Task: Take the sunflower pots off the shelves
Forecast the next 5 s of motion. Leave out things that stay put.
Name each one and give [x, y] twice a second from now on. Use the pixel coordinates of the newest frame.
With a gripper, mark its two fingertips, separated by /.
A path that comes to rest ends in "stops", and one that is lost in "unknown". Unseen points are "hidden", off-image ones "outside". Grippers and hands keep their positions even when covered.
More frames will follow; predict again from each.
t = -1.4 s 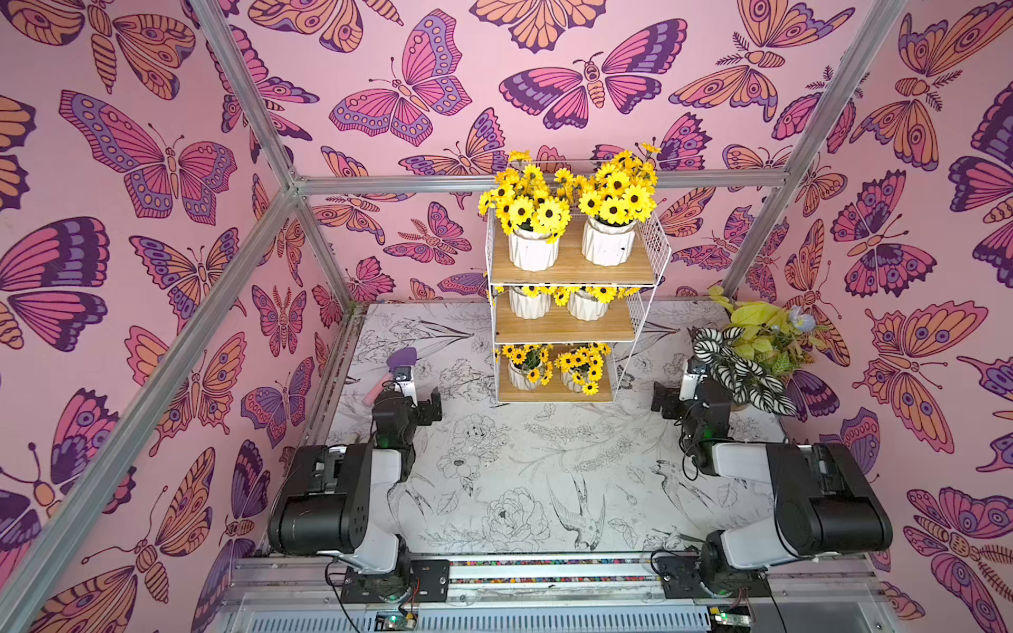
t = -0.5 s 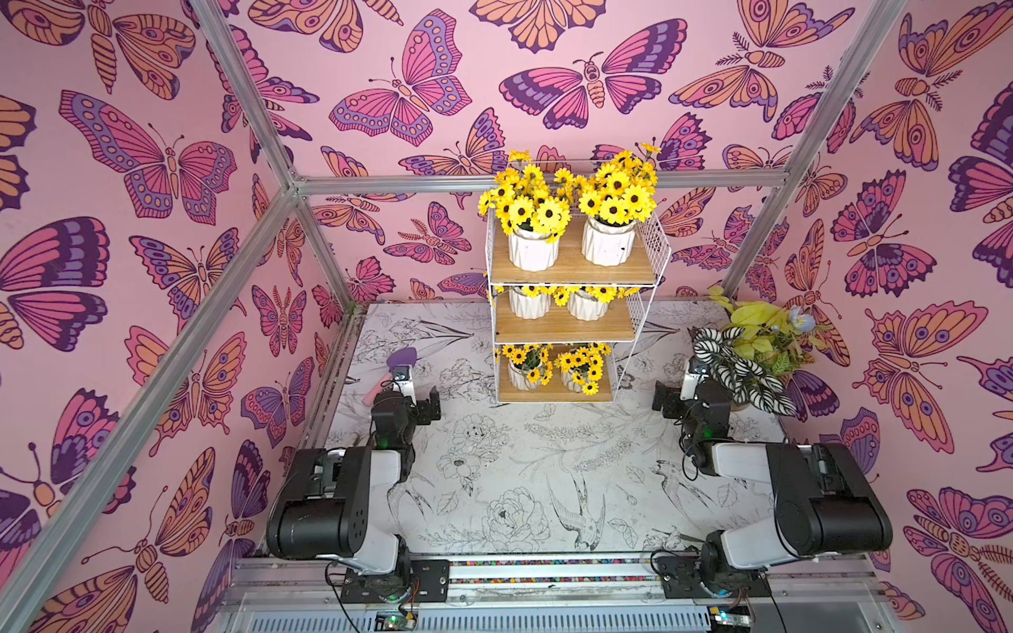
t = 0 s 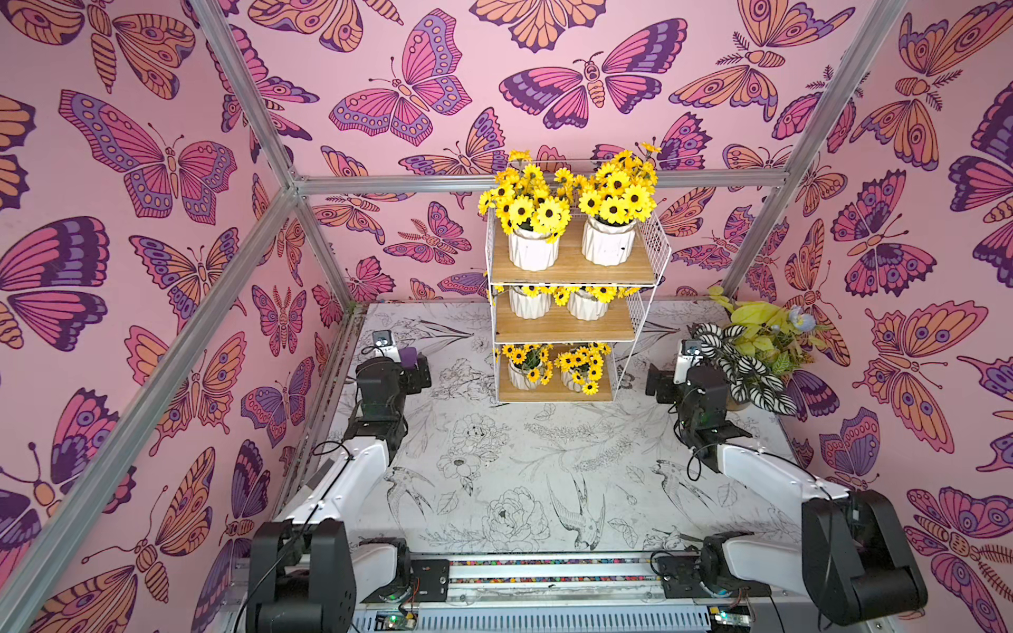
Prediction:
left gripper: [380, 354]/[424, 356] [409, 344]/[456, 348] [438, 334]/[488, 340] [475, 311]/[526, 319] [508, 281]/[561, 289] [514, 267]/[569, 274] [510, 253]/[571, 260] [505, 244]/[571, 249] [501, 236]/[570, 238] stops
right gripper: [651, 366]/[695, 364] [640, 359]/[686, 355] [629, 353]/[678, 346] [621, 342]/[672, 331] [619, 329]/[672, 316] [621, 330]/[673, 317] [622, 333]/[674, 319] [621, 338]/[673, 324] [619, 342]/[670, 328] stops

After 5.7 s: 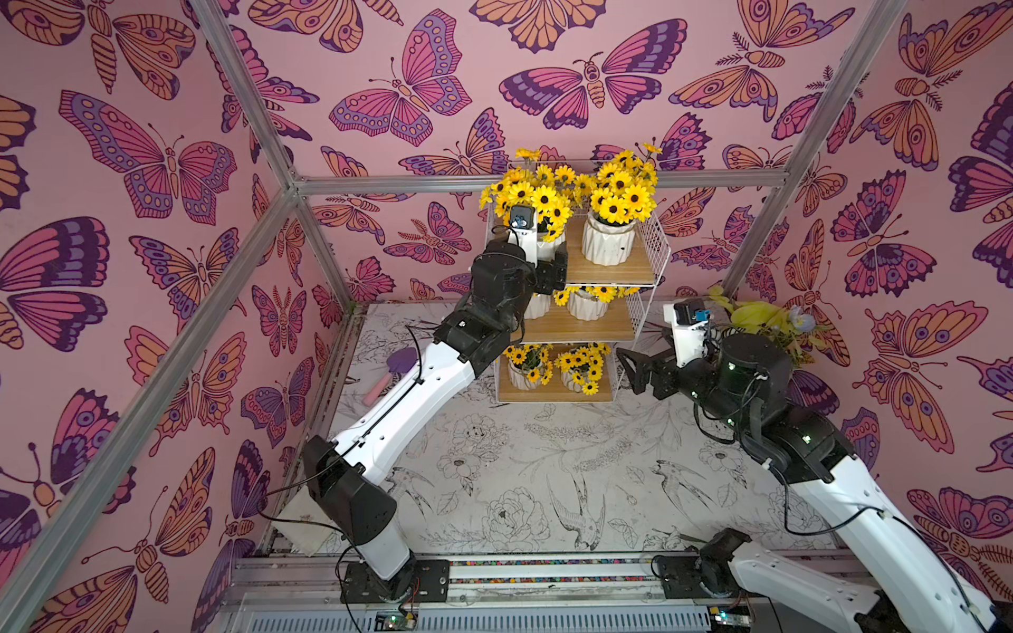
white sunflower pot: [533, 214] [522, 202] [482, 217] [451, 221] [445, 224] [424, 233] [390, 253] [371, 276] [385, 303] [408, 327] [419, 340]
white sunflower pot: [613, 210] [613, 210] [605, 217] [587, 230] [582, 233] [582, 233] [584, 232] [593, 227] [606, 220] stops
wood and wire shelf rack: [570, 294] [570, 294] [559, 298] [541, 305] [537, 307] [537, 307] [537, 307] [542, 304] [553, 299] [560, 298] [562, 298]
left gripper: [499, 242]/[564, 250] [488, 233]/[553, 240] [452, 247]/[517, 252] [425, 255]/[489, 251] [419, 263]/[487, 253] [401, 277]/[471, 263] [369, 294]/[438, 278] [354, 312]/[419, 295] [374, 331]/[427, 320] [397, 349]/[443, 344] [410, 357]/[454, 355]
right gripper: [616, 348]/[666, 332] [614, 348]/[665, 331] [611, 348]/[662, 331] [607, 347]/[658, 329] [600, 360]/[644, 338] [583, 358]/[627, 338] [585, 347]/[628, 332] [598, 335]/[640, 325] [618, 322]/[659, 315] [624, 314]/[665, 310] [625, 314]/[666, 309]

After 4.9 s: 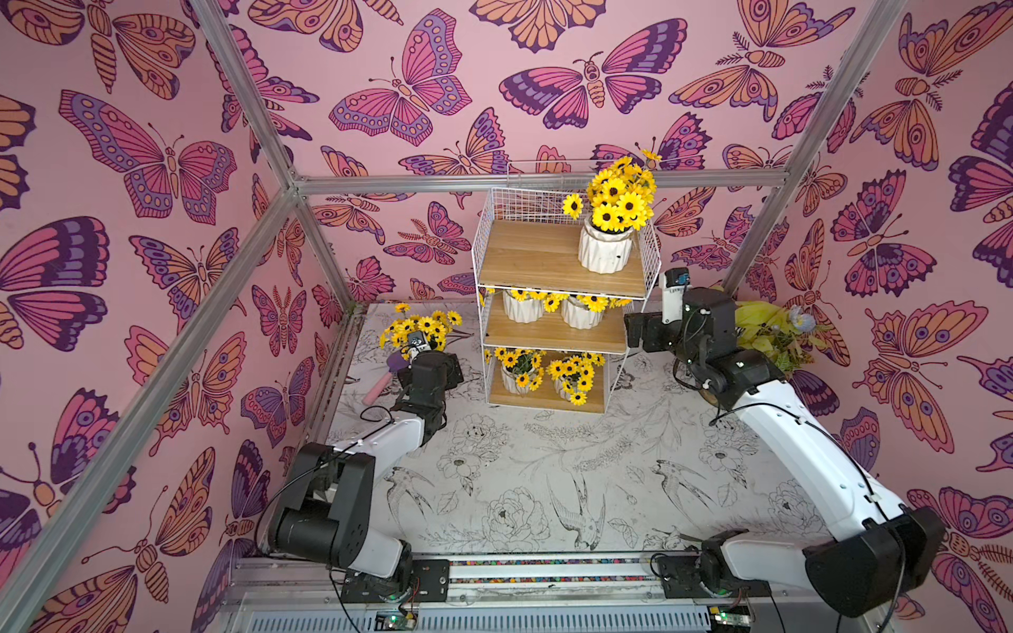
white sunflower pot: [419, 340] [419, 339] [419, 343] [423, 364] [425, 378] [429, 386] [436, 393] [438, 397] [442, 399] [441, 395] [435, 381]
left gripper: [410, 358]/[454, 356] [411, 353]/[454, 350] [411, 358]/[454, 356] [411, 384]/[459, 376] [414, 403]/[465, 392] [418, 413]/[472, 401] [424, 420]/[481, 411] [431, 424]/[491, 423] [443, 423]/[501, 426] [451, 415]/[504, 418] [441, 396]/[487, 396]
right gripper: [625, 313]/[666, 309] [624, 315]/[666, 309] [622, 315]/[665, 310] [623, 318]/[667, 314] [622, 327]/[667, 320] [623, 331]/[669, 324] [622, 338]/[669, 330] [622, 340]/[669, 332] [624, 344]/[673, 336] [625, 346]/[675, 339] [627, 352]/[678, 344]

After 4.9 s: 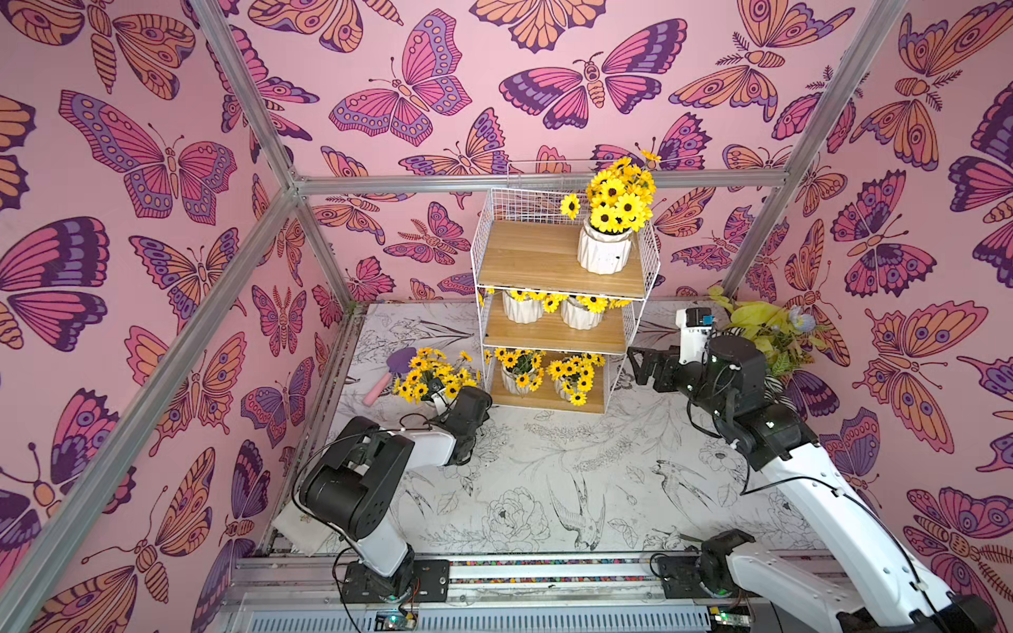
left gripper: [442, 396]/[488, 396] [436, 397]/[485, 396] [443, 400]/[495, 399] [485, 315]/[538, 320] [543, 264]/[597, 272] [565, 253]/[613, 264] [570, 244]/[617, 255] [577, 238]/[626, 250] [584, 231]/[634, 244] stops
right gripper: [627, 350]/[677, 342] [630, 368]/[680, 360] [637, 367]/[690, 358] [645, 348]/[696, 333] [646, 331]/[700, 316] [641, 324]/[695, 312] [639, 324]/[692, 312] [636, 325]/[689, 313] [633, 326]/[686, 313] [630, 329]/[682, 316] [627, 331]/[679, 318]

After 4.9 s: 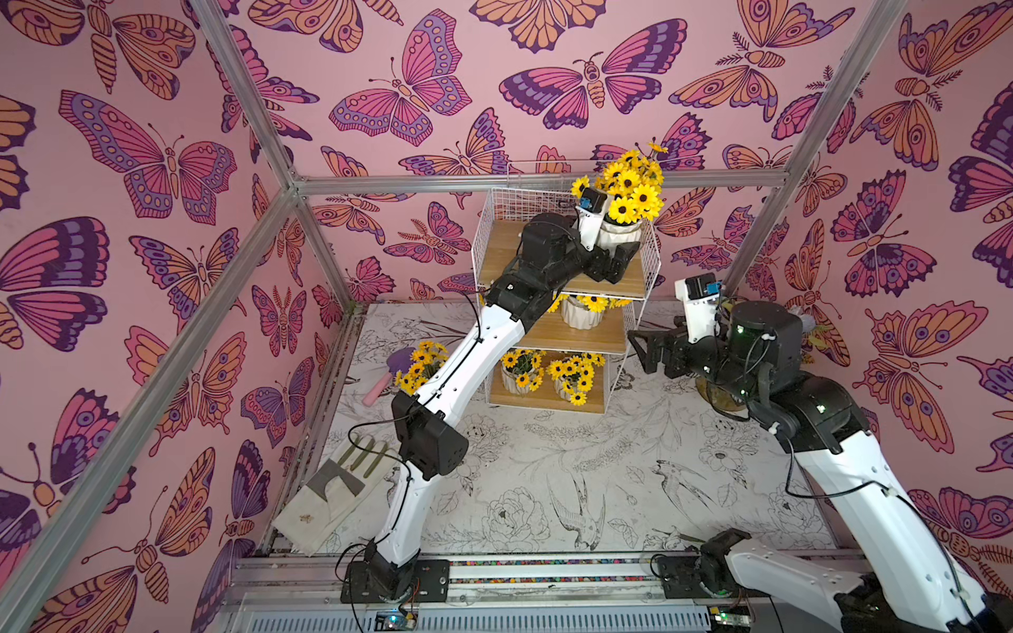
white sunflower pot: [624, 206] [620, 208] [610, 213] [600, 231] [602, 282] [608, 349] [625, 393] [639, 415] [649, 406] [659, 389] [660, 390]
left gripper: [589, 231]/[639, 244] [586, 232]/[636, 245] [578, 238]/[628, 250] [566, 258]/[618, 270] [566, 308]/[620, 324] [575, 367]/[624, 386] [592, 405]/[637, 427] [608, 424]/[650, 447] [621, 413]/[661, 436] [635, 395]/[672, 417] [633, 396]/[671, 420]
right gripper: [627, 331]/[679, 318] [626, 334]/[678, 320] [626, 334]/[678, 321] [633, 332]/[687, 320] [661, 337]/[714, 327] [685, 372]/[736, 363] [708, 385]/[757, 378] [704, 379]/[754, 373] [688, 374]/[739, 368] [677, 371]/[727, 364] [674, 373]/[723, 367]

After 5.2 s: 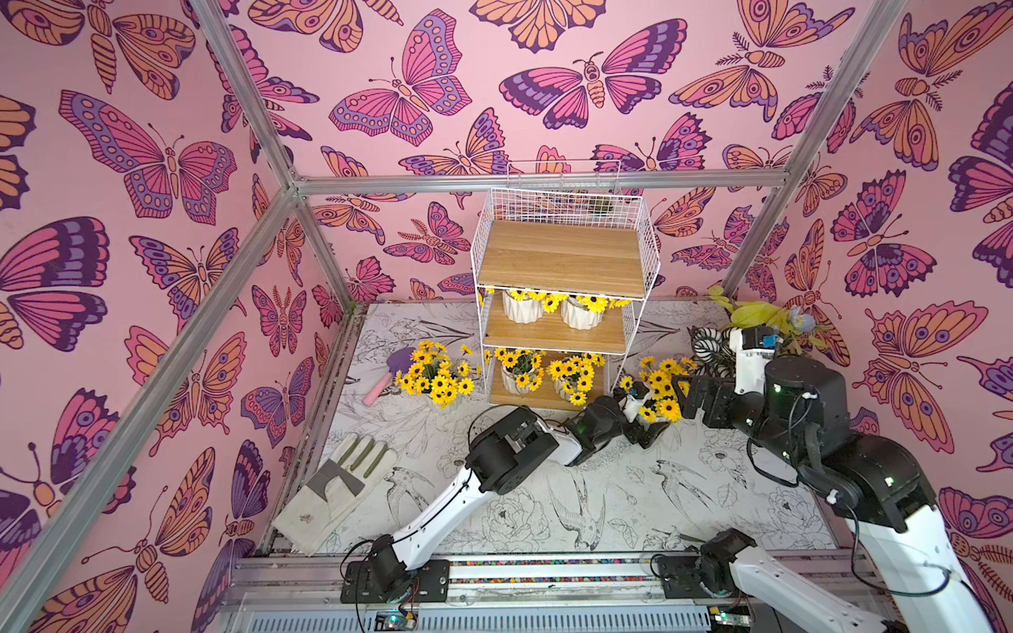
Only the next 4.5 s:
left gripper: [632, 397]/[669, 423] [632, 397]/[669, 424] [627, 400]/[665, 429] [622, 404]/[662, 435] [606, 415]/[644, 448] [587, 417]/[624, 451] [557, 384]/[597, 409] [526, 350]/[570, 367] [501, 319]/[548, 330] [500, 305]/[549, 315]
right gripper: [673, 375]/[722, 369] [668, 380]/[717, 372] [665, 388]/[712, 378] [665, 389]/[714, 380] [653, 389]/[702, 379] [639, 389]/[688, 377] [616, 385]/[662, 371] [592, 381]/[635, 364] [573, 378]/[614, 359] [571, 375]/[614, 356]

